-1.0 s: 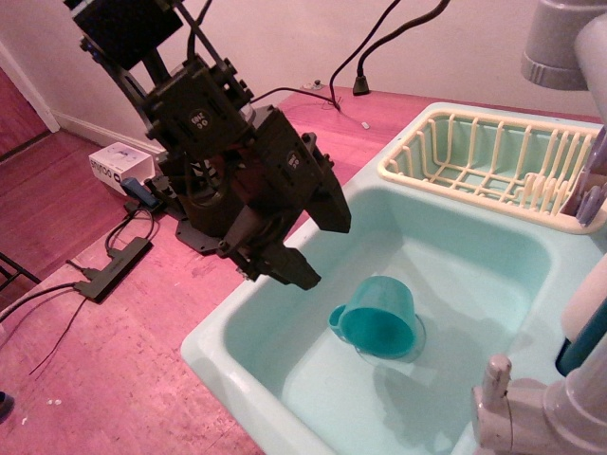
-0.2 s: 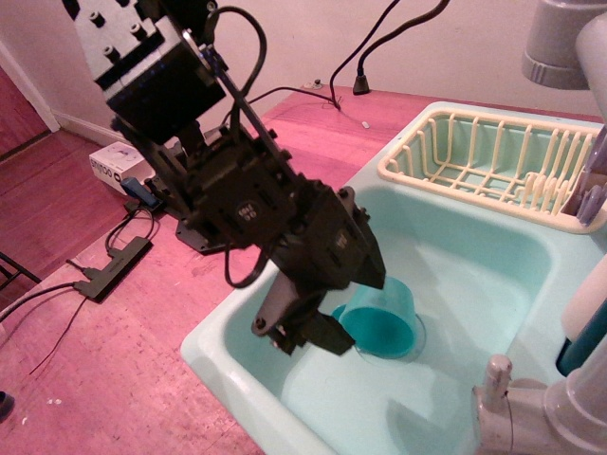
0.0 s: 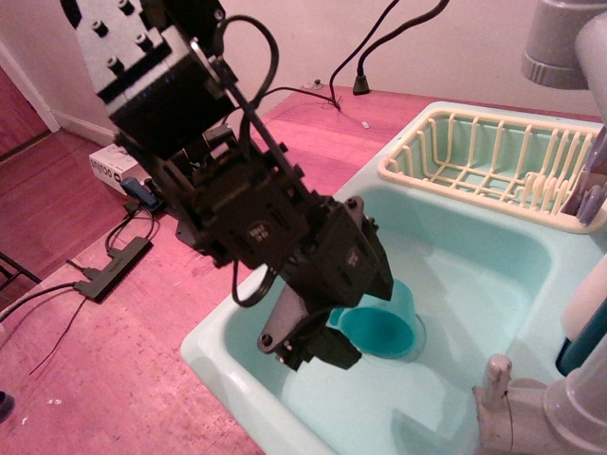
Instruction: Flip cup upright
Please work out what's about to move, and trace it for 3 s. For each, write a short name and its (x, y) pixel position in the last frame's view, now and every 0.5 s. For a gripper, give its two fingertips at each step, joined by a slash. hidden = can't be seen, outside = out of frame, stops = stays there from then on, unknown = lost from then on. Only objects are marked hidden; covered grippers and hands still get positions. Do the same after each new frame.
teal plastic cup: (377, 318) (377, 318) (383, 316) (391, 345) (391, 346) (394, 332) (394, 332)
black robot gripper: (355, 363)/(388, 297) (351, 336)/(379, 276) (357, 321)/(380, 264) (375, 359)/(392, 309) (378, 351)/(386, 326) (389, 309)/(391, 300) (387, 317)/(390, 307)

